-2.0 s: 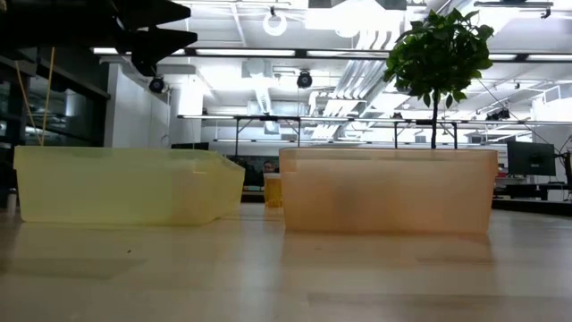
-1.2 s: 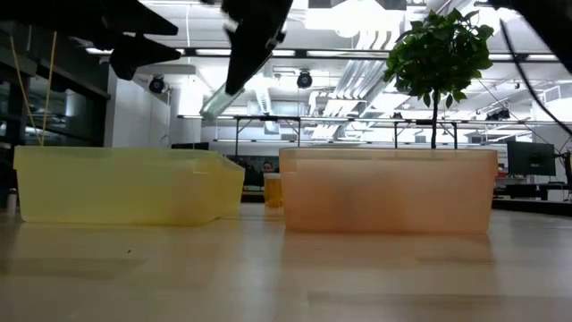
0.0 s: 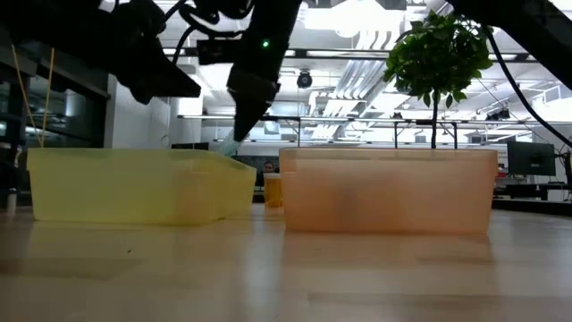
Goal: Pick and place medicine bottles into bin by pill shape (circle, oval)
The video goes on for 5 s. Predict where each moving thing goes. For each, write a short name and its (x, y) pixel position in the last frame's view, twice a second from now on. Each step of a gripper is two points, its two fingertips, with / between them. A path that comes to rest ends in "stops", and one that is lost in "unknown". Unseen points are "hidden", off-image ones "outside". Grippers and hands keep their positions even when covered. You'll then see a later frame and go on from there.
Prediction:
clear medicine bottle with white cap: (225, 149) (271, 112) (282, 78) (286, 91) (283, 100) (274, 101) stops
robot's left gripper: (198, 82)/(198, 78) (202, 66)/(202, 58) (236, 65)/(236, 49) (268, 64)/(269, 50) (265, 75)/(271, 52) (262, 76)/(258, 46) (275, 90)/(271, 59) (278, 94)/(278, 74) (280, 91)/(280, 77) stops
robot's right gripper: (239, 138)/(240, 135) (292, 113)/(293, 111) (294, 66)/(297, 70) (302, 93)/(306, 97) (303, 102)/(306, 107) (289, 105)/(291, 109) (283, 94)/(284, 100) stops

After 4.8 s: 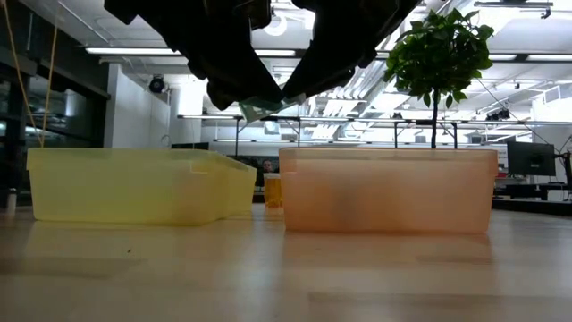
clear medicine bottle with white cap: (271, 104) (271, 103) (255, 101) (230, 96) (211, 90) (197, 115) (199, 121) (201, 115) (203, 113) (205, 112) (211, 106)
robot's left gripper: (280, 88)/(280, 80) (280, 88)/(280, 79) (278, 89)/(278, 81) (234, 77)/(235, 72) (216, 73)/(218, 65) (200, 106)/(203, 101) (203, 105)/(206, 101) (205, 101)/(207, 97) (209, 102)/(211, 96) (209, 100)/(212, 95) (216, 95)/(219, 90)
robot's right gripper: (285, 95)/(285, 100) (284, 93)/(284, 99) (284, 87)/(285, 101) (294, 30)/(294, 48) (275, 15)/(282, 33) (243, 57)/(258, 71) (237, 87)/(240, 90) (228, 115)/(228, 116) (218, 104)/(218, 104) (216, 101)/(216, 101) (214, 102)/(214, 102)

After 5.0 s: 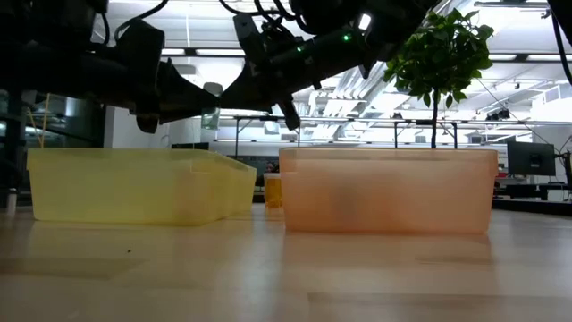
clear medicine bottle with white cap: (211, 106) (211, 106) (207, 117) (212, 115) (216, 113) (215, 115) (217, 118) hidden hidden hidden hidden
robot's left gripper: (216, 95)/(219, 90) (216, 96)/(218, 91) (211, 106)/(215, 102) (215, 107)/(218, 103) (220, 106)/(224, 102) (220, 104)/(223, 100) (219, 106)/(222, 103) (207, 158)/(211, 157) (220, 174)/(224, 174) (215, 177)/(220, 177) (213, 162)/(222, 161)
robot's right gripper: (214, 102)/(214, 102) (215, 106)/(215, 106) (212, 98)/(212, 98) (220, 117)/(220, 117) (229, 117)/(229, 117) (224, 104)/(224, 104) (221, 101)/(221, 101) (231, 98)/(231, 98) stops

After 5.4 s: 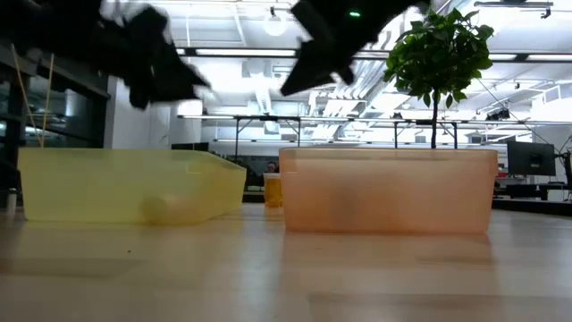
small amber pill bottle: hidden hidden hidden hidden hidden hidden hidden hidden hidden (299, 149) (303, 115)
orange plastic bin: (388, 191) (388, 191) (388, 191) (388, 191) (388, 191) (388, 191) (388, 191) (388, 191) (391, 190) (409, 190) (412, 190)
robot's left gripper: (203, 90)/(210, 79) (197, 13)/outside stops
robot's right gripper: (279, 93)/(279, 93) (304, 58)/(304, 58) (304, 59)/(304, 59) (296, 66)/(297, 66) (271, 139)/(288, 142) (266, 163)/(284, 165) (267, 175)/(285, 176) (266, 176)/(283, 179) (269, 176)/(277, 177) (293, 136)/(299, 137) (319, 52)/(322, 59)

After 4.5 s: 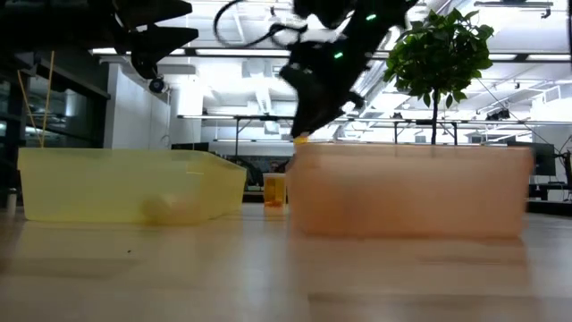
small amber pill bottle: (299, 149) (303, 115) (307, 82) (291, 87) (261, 119) (232, 151) hidden hidden hidden hidden hidden
robot's right gripper: (293, 136)/(299, 137) (319, 52)/(322, 59) (322, 47)/(324, 55) (257, 63)/(262, 71) (218, 139)/(225, 141) (217, 148)/(224, 151) (217, 150)/(228, 154) (222, 118)/(234, 122) (322, 37)/(326, 51) (338, 35)/(341, 49) (339, 50)/(345, 68)

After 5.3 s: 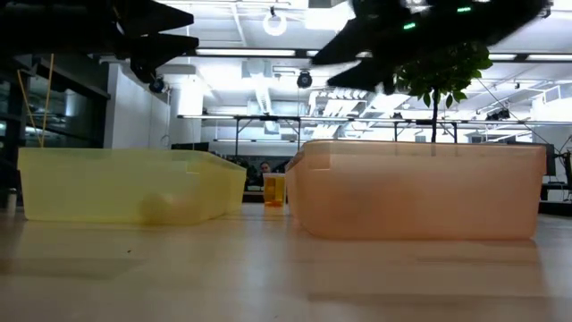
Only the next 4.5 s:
large amber pill bottle: (274, 191) (274, 191) (274, 191) (274, 191) (287, 173) (318, 128) (360, 75) (362, 72) (383, 91) (413, 126)
robot's left gripper: (197, 25)/(192, 3) (197, 25)/(192, 3) (197, 25)/(192, 2) (197, 25)/(192, 2) (197, 25)/(192, 2) (197, 30)/(192, 7) (195, 17)/outside (196, 21)/outside stops
robot's right gripper: (312, 63)/(327, 82) (264, 145)/(291, 151) (257, 175)/(284, 174) (259, 179)/(285, 179) (261, 178)/(279, 177) (305, 120)/(319, 118) (356, 54)/(360, 67) (359, 49)/(362, 64) (384, 44)/(375, 66) (412, 124)/(397, 136)

